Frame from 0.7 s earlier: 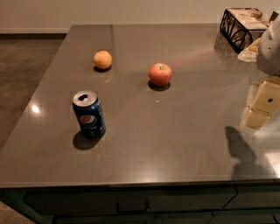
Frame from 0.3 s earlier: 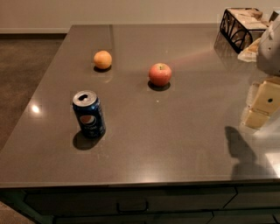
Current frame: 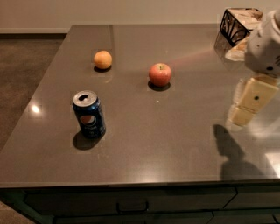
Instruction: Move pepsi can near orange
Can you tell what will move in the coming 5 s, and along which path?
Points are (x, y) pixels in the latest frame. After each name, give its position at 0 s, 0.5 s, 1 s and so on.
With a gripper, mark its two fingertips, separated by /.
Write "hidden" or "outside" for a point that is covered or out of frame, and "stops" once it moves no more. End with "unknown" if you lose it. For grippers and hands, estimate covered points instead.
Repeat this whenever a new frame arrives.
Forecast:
blue Pepsi can: (89, 115) (89, 115) (89, 115) (89, 115) (89, 115) (89, 115) (89, 115) (87, 109) (90, 93) (96, 73) (102, 62)
robot gripper: (232, 127)/(227, 56) (181, 128)/(182, 55) (129, 132)/(137, 57) (98, 137)/(108, 65) (86, 136)/(96, 73) (83, 132)/(92, 80) (80, 122)/(85, 95) (78, 114)/(83, 90) (80, 96)/(86, 75) (85, 75)/(91, 56) (91, 62)/(97, 46)

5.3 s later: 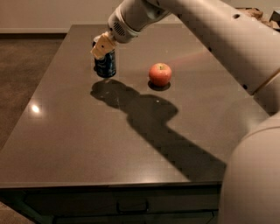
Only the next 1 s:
blue Pepsi can: (105, 56) (109, 56) (112, 58)
robot gripper: (94, 56)/(101, 42) (99, 55)/(105, 42) (103, 57)/(108, 44)

